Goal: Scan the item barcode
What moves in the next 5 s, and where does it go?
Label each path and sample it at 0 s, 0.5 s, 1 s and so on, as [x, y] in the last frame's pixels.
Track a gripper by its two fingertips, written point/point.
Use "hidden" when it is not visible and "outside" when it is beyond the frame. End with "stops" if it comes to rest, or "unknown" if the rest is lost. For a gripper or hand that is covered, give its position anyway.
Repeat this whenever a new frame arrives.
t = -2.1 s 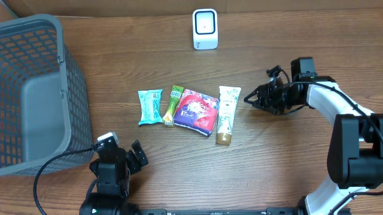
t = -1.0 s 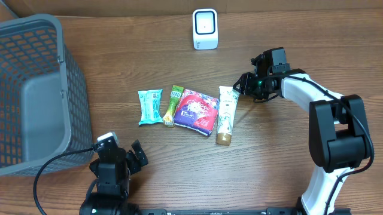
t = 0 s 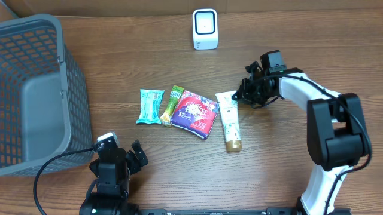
white tube with gold cap: [230, 120] [241, 125] [253, 130] [250, 133] [244, 135] [244, 136] [244, 136] [244, 135] [248, 133] [250, 124] [251, 115]
robot's right gripper: [235, 99]/[235, 99] [261, 98]/[261, 98] [248, 106]/[248, 106] [228, 119]/[237, 118] [232, 114]/[242, 113] [246, 122]/[253, 123] [244, 150]/[249, 150] [237, 154]/[242, 153] [253, 155]/[258, 154] [273, 121]/[278, 122] [268, 97]/[273, 98]

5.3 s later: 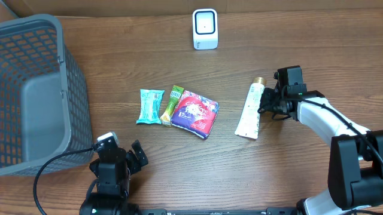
white tube with gold cap: [252, 109] [252, 109] [251, 109] [251, 109] [249, 109] [246, 109] [247, 110] [243, 83] [237, 63] [228, 41] [228, 11]
robot's right gripper: [262, 101]/[268, 102] [262, 93]/[272, 96] [254, 105]/[271, 109] [247, 115]/[263, 118] [242, 112]/[255, 115] [245, 115]/[247, 115] [248, 118]/[249, 118] [243, 92]/[243, 92] [239, 72]/[240, 72] [231, 47]/[232, 47] [234, 18]/[234, 18]

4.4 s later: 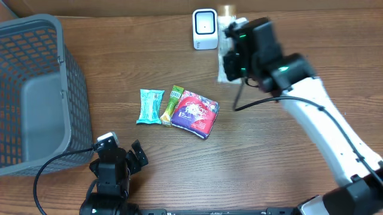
white tube with gold cap: [228, 46] [228, 11] [226, 11] [218, 19] [216, 24] [249, 36] [301, 54] [326, 87] [329, 112] [331, 118] [332, 119]
robot's right gripper: [230, 54]/[230, 54] [235, 21]/[235, 21] [234, 19]/[234, 19] [226, 30]/[226, 30] [229, 29]/[229, 29] [239, 24]/[240, 24] [305, 60]/[305, 60] [318, 95]/[318, 95] [318, 98]/[329, 116] [281, 83]/[297, 99] [229, 94]/[247, 105]

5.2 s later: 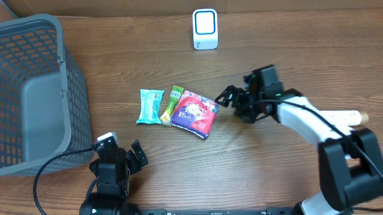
purple and pink pack: [195, 114] [195, 114] [195, 114] [191, 115] [198, 119] [241, 108] [249, 110] [233, 118] [227, 123] [222, 127] [222, 127]
robot's right gripper: [215, 103]/[232, 113] [208, 110]/[224, 119] [209, 113]/[218, 117] [202, 117]/[210, 121] [213, 120]/[214, 120] [262, 100]/[263, 100] [259, 107]/[260, 107] [222, 124]/[230, 120] [190, 136]/[207, 129] [231, 96]/[253, 93] [231, 112]/[246, 105]

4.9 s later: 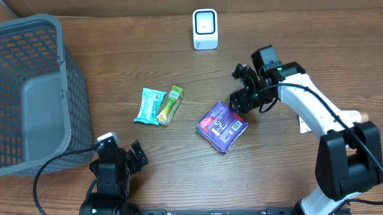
purple and pink pack: [222, 127] [222, 127] [222, 127] [218, 121] [218, 121] [221, 118] [227, 110] [236, 96] stops
robot's right gripper: [231, 109]/[247, 101] [239, 127]/[244, 126] [247, 132]/[249, 132] [228, 88]/[230, 88] [206, 106]/[215, 106] [186, 134]/[198, 133] [214, 131]/[227, 130] [238, 114]/[252, 112] [248, 83]/[268, 78] [245, 91]/[259, 89] [242, 92]/[248, 92]

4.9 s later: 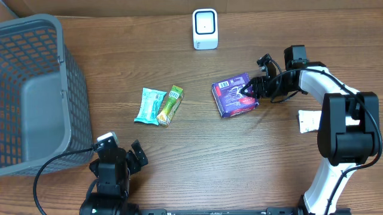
purple and pink pack: [235, 96] [229, 97] [232, 84] [228, 63] [232, 15] [244, 1] [229, 11] [221, 13] [217, 11] [211, 16] [211, 28]
robot's right gripper: [242, 92]/[250, 91] [240, 93]/[240, 93] [245, 78]/[245, 78] [244, 61]/[244, 61] [250, 16]/[250, 16] outside [226, 21]/[226, 21] [219, 26]/[219, 26] [217, 21]/[217, 21] [211, 20]/[211, 20] [243, 47]/[243, 47]

